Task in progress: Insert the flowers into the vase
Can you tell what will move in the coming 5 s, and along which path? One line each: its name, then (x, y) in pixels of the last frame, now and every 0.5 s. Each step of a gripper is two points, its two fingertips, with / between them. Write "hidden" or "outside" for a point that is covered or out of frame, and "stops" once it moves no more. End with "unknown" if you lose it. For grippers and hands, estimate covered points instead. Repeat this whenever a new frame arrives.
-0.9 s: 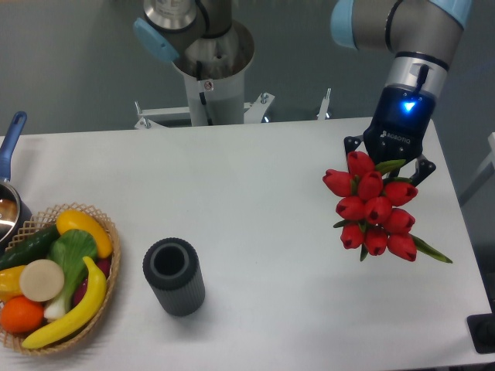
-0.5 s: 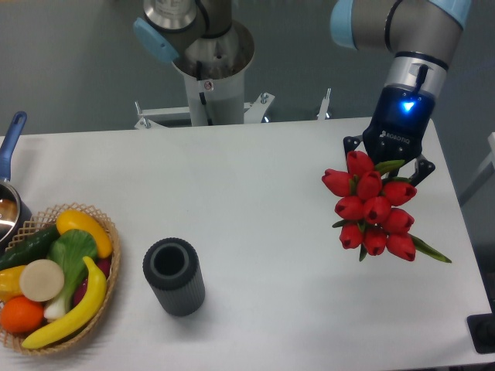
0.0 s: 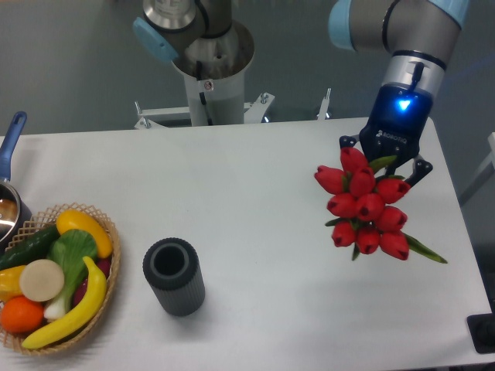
red tulip bouquet: (367, 204) (293, 180) (218, 164) (142, 176) (135, 198) (143, 220) (152, 238) (156, 252) (161, 261) stops
gripper: (374, 214)/(357, 208) (312, 208)/(295, 198) (215, 198)/(202, 184) (148, 209)/(138, 193) (140, 227)/(132, 210) (145, 241)/(137, 223) (155, 259)/(147, 242) (163, 270)/(154, 253) (172, 280)/(157, 254) (191, 286)/(164, 242) (231, 270)/(197, 233)

